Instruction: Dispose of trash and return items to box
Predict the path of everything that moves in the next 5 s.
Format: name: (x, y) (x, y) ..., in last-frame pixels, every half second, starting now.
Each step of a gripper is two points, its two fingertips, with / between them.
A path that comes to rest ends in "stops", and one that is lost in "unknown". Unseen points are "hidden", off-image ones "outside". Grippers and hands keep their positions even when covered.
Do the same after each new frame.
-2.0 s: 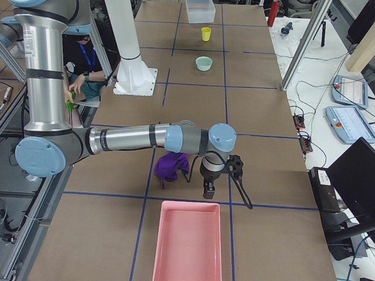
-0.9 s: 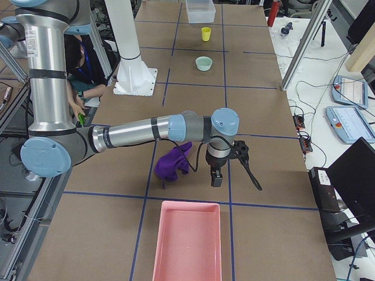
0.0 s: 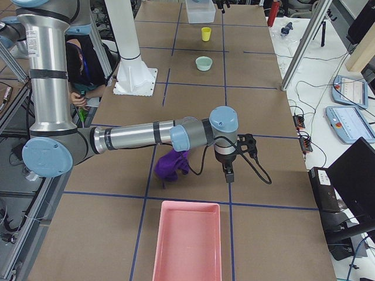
yellow cup: (206, 34) (206, 34) (206, 34) (206, 34) (205, 30) (207, 15) (208, 1) (206, 5) (204, 9) stops
robot's left gripper: (228, 10)/(223, 15) (215, 23)/(214, 27) (210, 29)/(209, 32) (209, 30)/(208, 31) (207, 27)/(207, 27) (212, 6)/(212, 6) outside outside (204, 6)/(204, 7) (206, 5)/(202, 8) outside/(209, 3)
robot's right gripper: (225, 161)/(229, 180) (224, 161)/(229, 180) (224, 161)/(228, 180) (224, 161)/(228, 180) (223, 160)/(228, 179) (224, 159)/(228, 178) (224, 158)/(228, 177) (223, 158)/(228, 177) (223, 158)/(228, 177) (224, 150)/(229, 168) (220, 138)/(227, 155)

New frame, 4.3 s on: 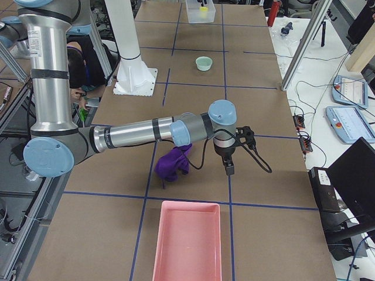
purple cloth: (173, 164) (173, 164) (173, 164) (173, 164) (173, 164) (180, 162) (188, 161) (193, 181) (195, 219) (190, 238) (183, 239)
robot's left gripper: (205, 7)/(203, 8) (212, 1)/(206, 5) outside/(214, 1) outside/(217, 0) outside outside outside outside outside outside (222, 4)/(217, 8)
robot's right gripper: (224, 154)/(229, 173) (223, 142)/(229, 158) (210, 141)/(215, 156) (193, 141)/(198, 153) (185, 148)/(188, 155) (187, 149)/(187, 149) (195, 148)/(195, 148) (198, 163)/(198, 164) (202, 201)/(202, 201) (191, 210)/(193, 215) (201, 169)/(207, 191)

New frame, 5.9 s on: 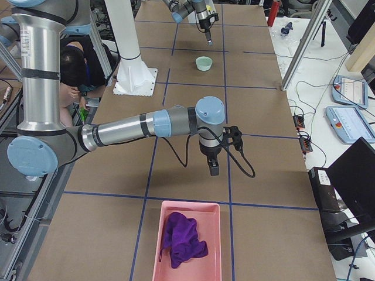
pale green bowl: (204, 63) (204, 63) (204, 61) (210, 44) (216, 27) (212, 14) (204, 3) (201, 3) (200, 7) (199, 11) (199, 11)
robot's left gripper: (211, 44)/(211, 47) (204, 55)/(205, 60) (202, 60)/(203, 63) (205, 54)/(205, 54) (218, 26)/(218, 26) outside outside (204, 1)/(203, 1) (204, 3)/(201, 5) outside/(209, 3) outside

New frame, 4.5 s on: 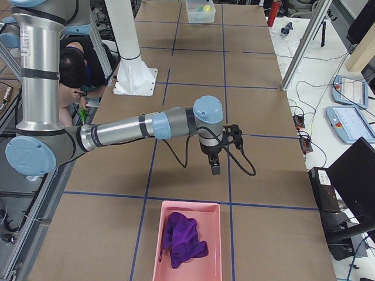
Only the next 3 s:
robot's right gripper: (211, 153)/(215, 172) (208, 157)/(211, 176) (202, 159)/(203, 179) (199, 160)/(199, 180) (198, 162)/(198, 182) (198, 171)/(197, 191) (199, 181)/(199, 201)

